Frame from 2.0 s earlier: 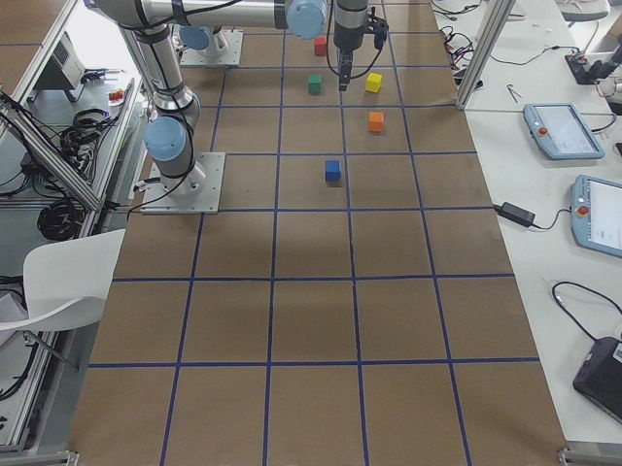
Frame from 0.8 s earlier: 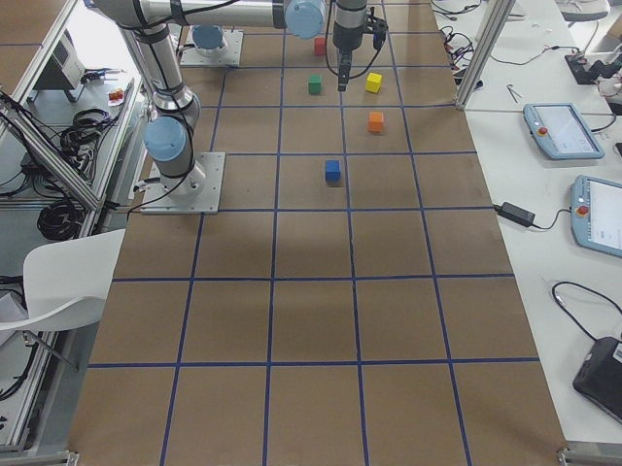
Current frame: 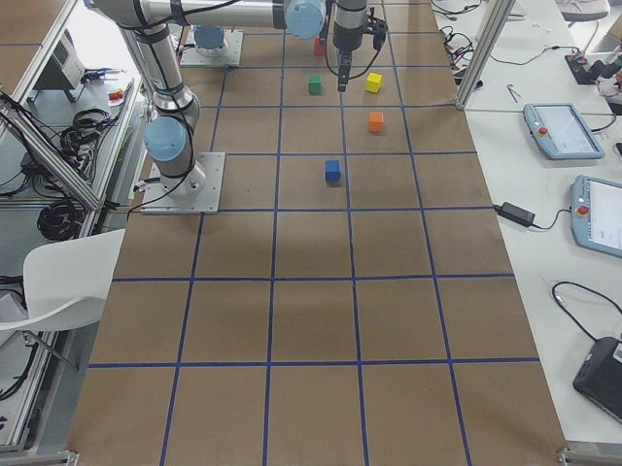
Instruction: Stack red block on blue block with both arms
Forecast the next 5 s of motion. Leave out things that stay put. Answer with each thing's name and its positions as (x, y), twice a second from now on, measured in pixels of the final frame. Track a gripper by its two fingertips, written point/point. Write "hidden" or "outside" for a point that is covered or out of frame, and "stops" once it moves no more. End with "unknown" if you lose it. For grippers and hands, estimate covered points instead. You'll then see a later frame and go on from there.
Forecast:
red block: (321, 46) (324, 42) (327, 38) (330, 45) (332, 74) (331, 94) (327, 101) stops
robot's left gripper: (316, 36)/(318, 48) (317, 40)/(318, 49) (325, 33)/(326, 40) (338, 34)/(338, 41) (335, 71)/(336, 79) (329, 90)/(329, 98) (327, 83)/(326, 97) (344, 37)/(345, 51) outside/(348, 10) outside outside
robot's right gripper: (343, 71)/(342, 91) (343, 71)/(341, 91) (342, 71)/(341, 91) (342, 72)/(341, 91) (342, 71)/(341, 91) (342, 71)/(341, 91) (342, 71)/(341, 91) (338, 75)/(335, 94) (333, 83)/(326, 100) (329, 85)/(321, 99) (328, 91)/(319, 104)

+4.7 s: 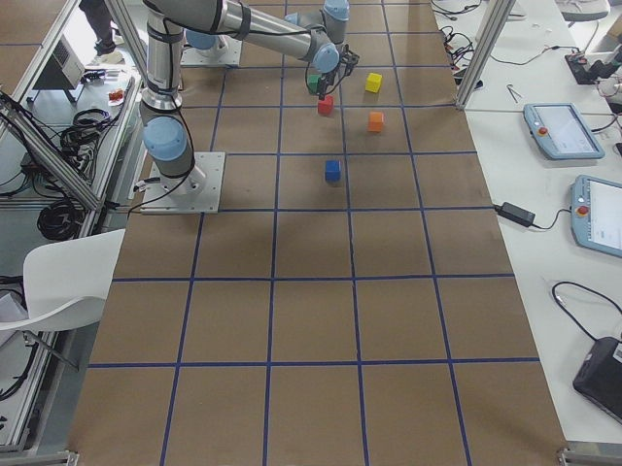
red block: (326, 104) (326, 104) (327, 102) (330, 101) (332, 123) (335, 146) (333, 156) stops
robot's right gripper: (329, 87)/(320, 101) (328, 93)/(318, 106) (326, 99)/(319, 107) (329, 96)/(324, 104) (332, 108)/(329, 117) (334, 139)/(332, 149) (333, 150)/(331, 161) (330, 151)/(327, 162) (331, 152)/(329, 163) (331, 153)/(329, 164) (333, 147)/(330, 166)

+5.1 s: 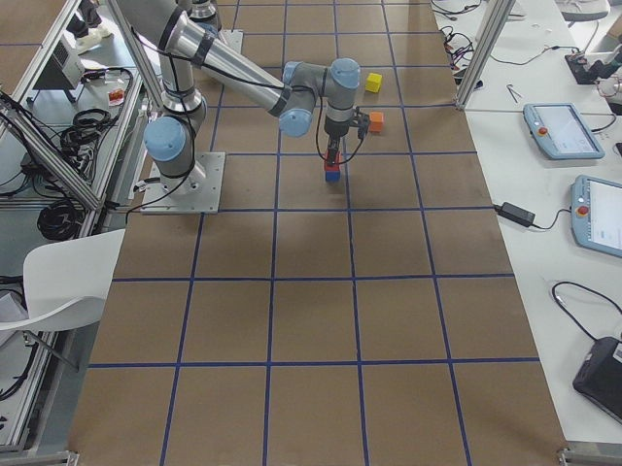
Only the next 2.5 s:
robot's right gripper: (335, 146)/(332, 165) (355, 118)/(353, 137) (348, 74)/(345, 92) (344, 69)/(340, 87) stops

